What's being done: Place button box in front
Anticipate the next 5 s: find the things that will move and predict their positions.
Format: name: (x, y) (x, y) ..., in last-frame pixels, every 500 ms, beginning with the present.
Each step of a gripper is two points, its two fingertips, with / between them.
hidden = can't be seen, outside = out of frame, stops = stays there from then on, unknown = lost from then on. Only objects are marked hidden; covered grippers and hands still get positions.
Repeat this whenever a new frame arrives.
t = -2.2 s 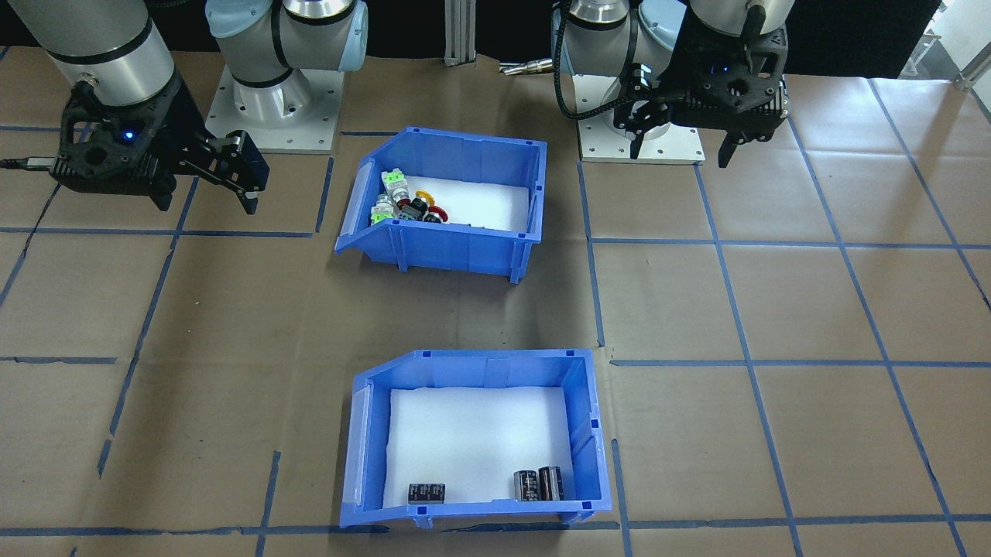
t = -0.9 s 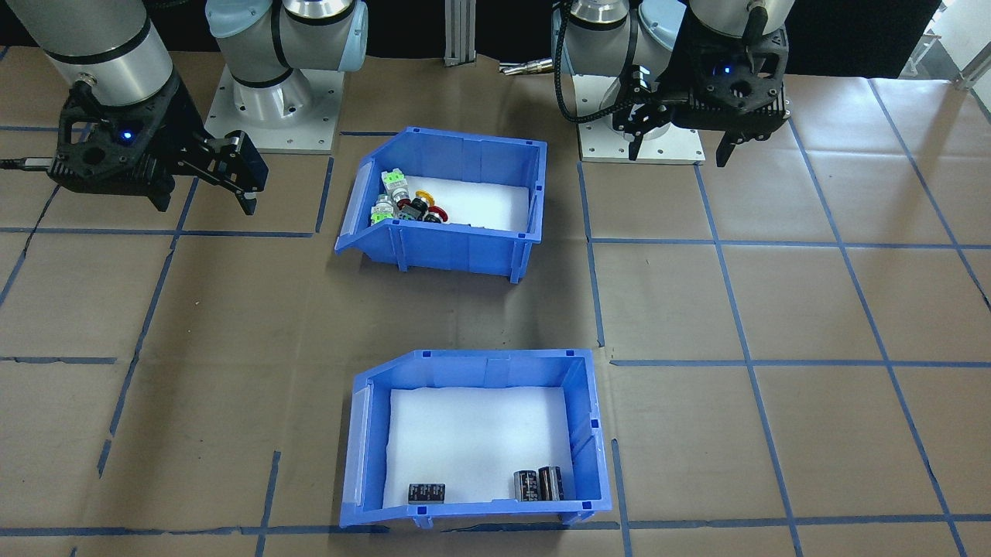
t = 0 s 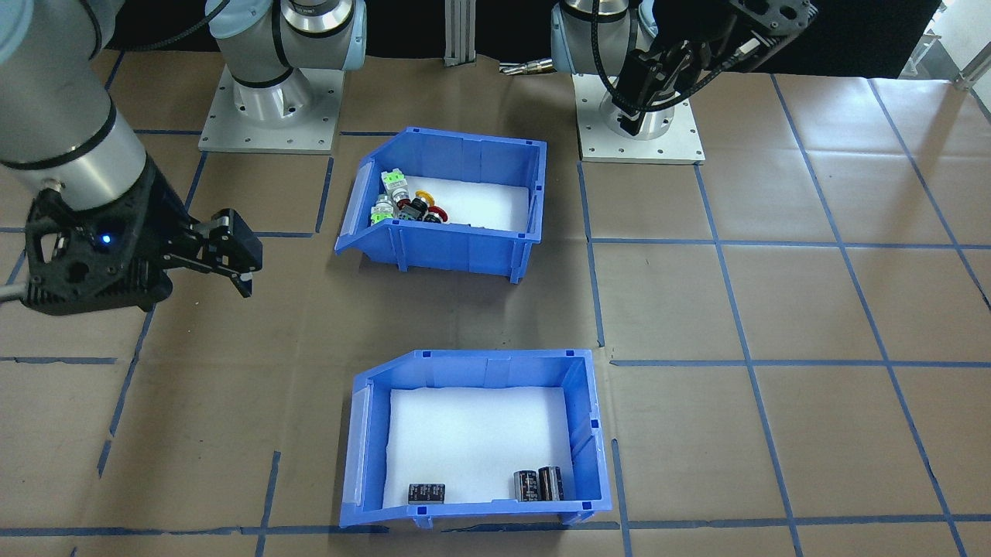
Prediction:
blue bin with push buttons: (446, 203) (446, 203) (446, 203) (446, 203) (446, 203) (446, 203) (445, 204) (446, 206) (517, 212) (588, 218) (644, 233)
blue bin with black capacitors: (475, 438) (475, 438) (475, 438) (475, 438) (475, 438) (474, 438) (472, 437) (466, 436) (355, 441) (244, 446) (144, 442)
left gripper: (149, 309)/(248, 296) (241, 386)/(318, 365) (358, 405)/(405, 379) (483, 381)/(496, 351) (494, 398)/(500, 363) (501, 405)/(503, 372) (501, 395)/(501, 374) (497, 385)/(497, 376) (372, 385)/(374, 375) (247, 384)/(251, 375) (135, 375)/(141, 366)
right gripper: (626, 127)/(681, 102) (584, 112)/(623, 90) (544, 112)/(568, 90) (506, 125)/(518, 100) (491, 141)/(499, 115) (480, 151)/(484, 126) (476, 149)/(479, 133) (474, 147)/(475, 139) (537, 155)/(539, 147) (600, 162)/(602, 154) (650, 179)/(653, 171)

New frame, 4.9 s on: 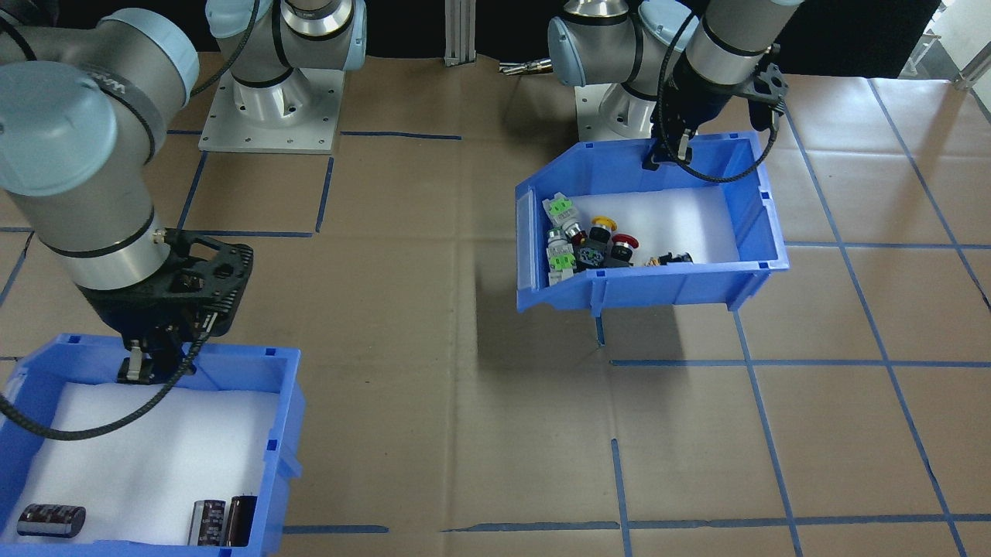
blue bin with push buttons: (650, 223) (600, 310) (550, 397) (507, 445) (466, 475) (463, 468) stops
blue bin with black capacitors: (146, 450) (131, 378) (116, 306) (110, 280) (109, 274) (117, 266) (138, 255) (211, 236) (260, 226) (299, 231) (336, 245)
left gripper: (136, 384)/(142, 374) (123, 310)/(130, 303) (110, 237)/(117, 231) (105, 210)/(112, 204) (104, 206)/(112, 200) (116, 199)/(124, 193) (141, 191)/(149, 185) (217, 177)/(222, 171) (270, 170)/(274, 164) (315, 178)/(318, 172) (359, 194)/(361, 188)
right gripper: (655, 169)/(658, 161) (617, 256)/(619, 247) (579, 343)/(579, 334) (534, 396)/(534, 386) (486, 432)/(486, 422) (531, 414)/(601, 404) (579, 374)/(707, 367) (613, 259)/(718, 263) (622, 202)/(710, 210) (630, 182)/(713, 191) (646, 174)/(730, 184)

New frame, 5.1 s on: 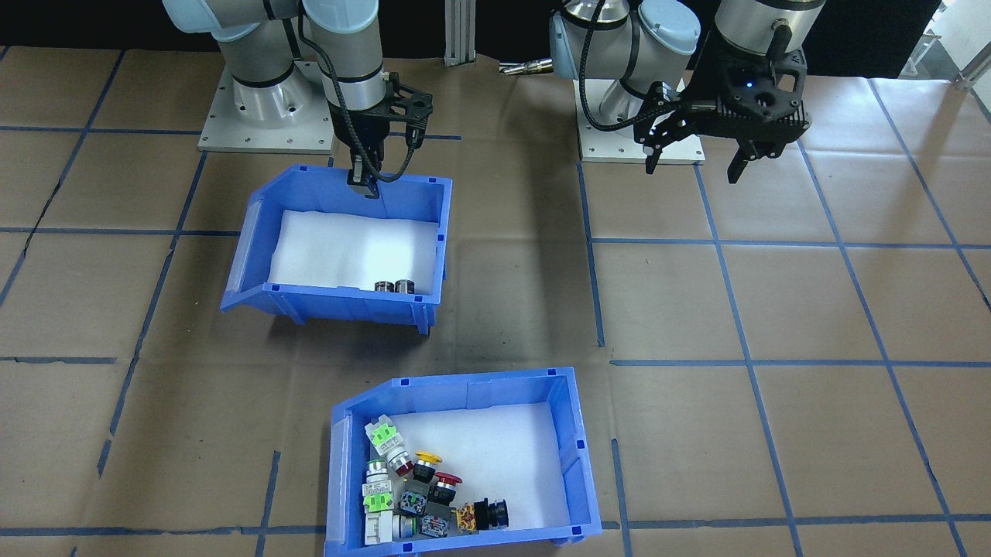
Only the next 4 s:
blue bin with black capacitors: (342, 248) (369, 244) (395, 241) (405, 241) stops
left gripper: (367, 197)/(369, 190) (391, 194)/(392, 187) (415, 191)/(415, 184) (417, 192)/(419, 180) (408, 196)/(414, 176) (400, 199)/(408, 173) (333, 213)/(364, 193) (248, 231)/(308, 220) (163, 248)/(252, 247)
right gripper: (649, 173)/(732, 183) (647, 163)/(729, 173) (645, 153)/(726, 164) stops

